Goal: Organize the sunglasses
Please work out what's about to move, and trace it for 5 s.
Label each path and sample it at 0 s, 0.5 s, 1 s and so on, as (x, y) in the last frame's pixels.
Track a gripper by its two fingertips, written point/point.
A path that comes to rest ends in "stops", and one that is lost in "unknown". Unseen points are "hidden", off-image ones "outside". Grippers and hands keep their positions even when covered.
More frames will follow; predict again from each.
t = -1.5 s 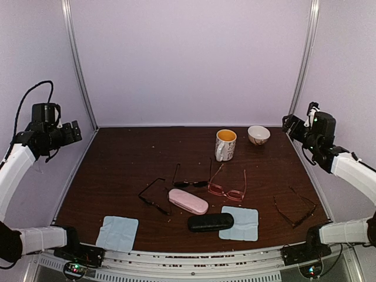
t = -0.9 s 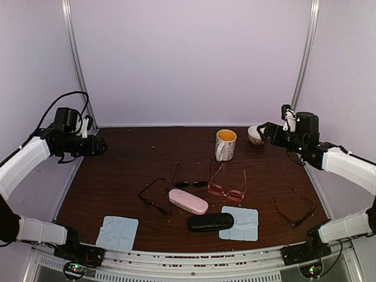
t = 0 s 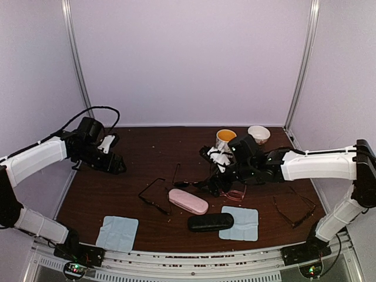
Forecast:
pink glasses case: (188, 202) (188, 202) (188, 202) (188, 201) (186, 197) (181, 192) (171, 189) (165, 191) (163, 189) (163, 172) (163, 148)
round dark sunglasses: (156, 198) (156, 198) (156, 198) (155, 198) (153, 194) (132, 184) (116, 177) stops
robot's left gripper: (111, 167)/(126, 170) (132, 179)/(142, 182) (140, 182)/(151, 185) (146, 188)/(153, 190) (143, 188)/(143, 188) (117, 180)/(118, 180) (100, 177)/(101, 176) (90, 179)/(105, 176) (86, 174)/(106, 169) (98, 170)/(117, 165) (127, 153)/(140, 148)
robot's right gripper: (199, 188)/(212, 172) (193, 197)/(204, 181) (189, 204)/(200, 187) (186, 207)/(198, 188) (191, 206)/(201, 190) (186, 200)/(195, 187) (176, 197)/(185, 185) (169, 199)/(178, 187) (167, 199)/(176, 188) (167, 180)/(178, 169) (166, 157)/(179, 148)

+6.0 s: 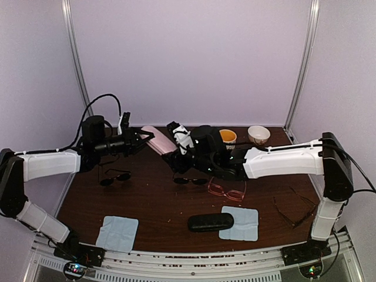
pink glasses case: (162, 143) (160, 153) (162, 153) (167, 143) (166, 139) (169, 142) (179, 143) (180, 146) (173, 151) (170, 152) (167, 151)
robot's left gripper: (151, 141)/(153, 136) (150, 150)/(153, 147) (154, 146)/(156, 146) (160, 135)/(160, 136) (158, 130)/(158, 130) (157, 135)/(157, 136) (140, 140)/(151, 140) (139, 151)/(153, 149) (140, 152)/(154, 148) (142, 152)/(156, 147) (148, 150)/(161, 143)
robot's right gripper: (162, 157)/(176, 148) (165, 156)/(185, 141) (186, 152)/(198, 145) (175, 153)/(178, 154) (170, 151)/(170, 152) (173, 155)/(175, 154) (184, 155)/(191, 152) (180, 155)/(188, 151) (175, 162)/(184, 158) (172, 166)/(180, 162) (168, 162)/(176, 158)

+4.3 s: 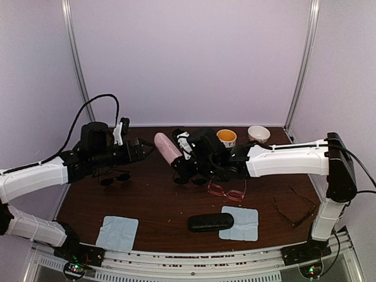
pink glasses case: (171, 153) (168, 151) (165, 150) (163, 149) (163, 149) (163, 156) (164, 162) (167, 163) (167, 162) (166, 161) (167, 159)
robot's left gripper: (141, 152)/(155, 147) (144, 153)/(159, 147) (152, 150)/(164, 142) (156, 149)/(165, 141) (159, 147)/(165, 140) (158, 154)/(166, 150) (162, 157)/(169, 157) (167, 158)/(172, 159) (167, 157)/(171, 157) (166, 155)/(170, 155) (168, 154)/(171, 154)
robot's right gripper: (173, 165)/(181, 160) (169, 163)/(178, 159) (167, 162)/(175, 157) (164, 163)/(172, 158) (165, 162)/(173, 157) (169, 164)/(189, 151) (177, 167)/(191, 158) (172, 172)/(184, 165) (169, 170)/(180, 162) (169, 168)/(181, 161) (170, 166)/(180, 160)

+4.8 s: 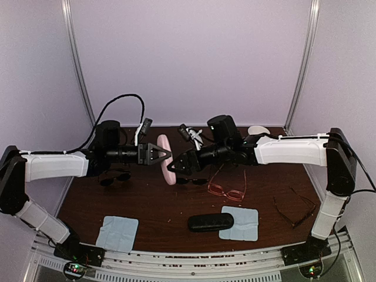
pink glasses case: (166, 159) (169, 159) (172, 159) (174, 157) (175, 157) (176, 159) (177, 162) (176, 163) (176, 160) (176, 165) (172, 166)
robot's left gripper: (167, 155)/(171, 154) (170, 154)/(172, 154) (173, 153)/(174, 154) (176, 151)/(175, 150) (177, 151)/(174, 150) (176, 154)/(175, 156) (174, 159)/(174, 162) (169, 164)/(171, 169) (165, 167)/(166, 169) (166, 172)/(167, 172) (161, 171)/(163, 171)
robot's right gripper: (169, 167)/(181, 160) (171, 167)/(178, 162) (174, 167)/(177, 163) (178, 164)/(177, 162) (180, 162)/(179, 162) (183, 164)/(181, 164) (185, 166)/(183, 165) (187, 161)/(185, 160) (189, 154)/(186, 155) (184, 163)/(186, 160) (188, 165)/(197, 161)

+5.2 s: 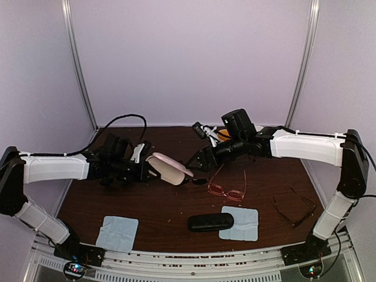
pink glasses case: (169, 168) (161, 168) (153, 168) (145, 168) (144, 168) (143, 168) (139, 166) (129, 165) (113, 162) (107, 160) (107, 161)
black glasses case: (211, 222) (211, 222) (211, 222) (211, 222) (211, 222) (208, 221) (196, 210) (160, 184) (146, 178) stops
robot's left gripper: (158, 176)/(159, 176) (145, 183)/(147, 182) (138, 178)/(139, 177) (136, 177)/(138, 177) (135, 176)/(137, 176) (134, 177)/(135, 176) (130, 174)/(132, 174) (121, 173)/(123, 173) (104, 171)/(106, 171) (97, 170)/(99, 169) (96, 171)/(98, 170)
robot's right gripper: (186, 167)/(196, 160) (179, 171)/(191, 162) (201, 191)/(211, 175) (217, 219)/(215, 197) (214, 233)/(210, 213) (212, 230)/(210, 216) (197, 217)/(196, 201) (160, 192)/(166, 178) (144, 183)/(152, 171) (142, 181)/(152, 171) (144, 182)/(155, 173)

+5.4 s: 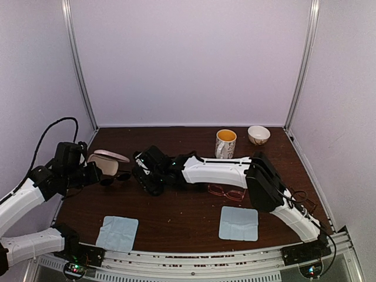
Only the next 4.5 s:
pink glasses case: (107, 162) (111, 161) (125, 166) (133, 166) (137, 171) (140, 178) (151, 184) (167, 190) (175, 214) (166, 209)
robot's left gripper: (98, 172)/(100, 171) (101, 171)/(103, 170) (119, 180)/(120, 178) (129, 178)/(130, 177) (131, 181)/(132, 180) (132, 186)/(134, 184) (123, 185)/(132, 176) (106, 175)/(123, 169) (92, 172)/(112, 169) (89, 173)/(110, 170)
robot's right gripper: (142, 182)/(155, 172) (146, 175)/(161, 165) (164, 166)/(177, 156) (156, 170)/(166, 156) (150, 164)/(153, 157) (154, 167)/(155, 165) (164, 170)/(165, 168) (183, 181)/(183, 179) (185, 200)/(185, 198) (176, 196)/(176, 194)

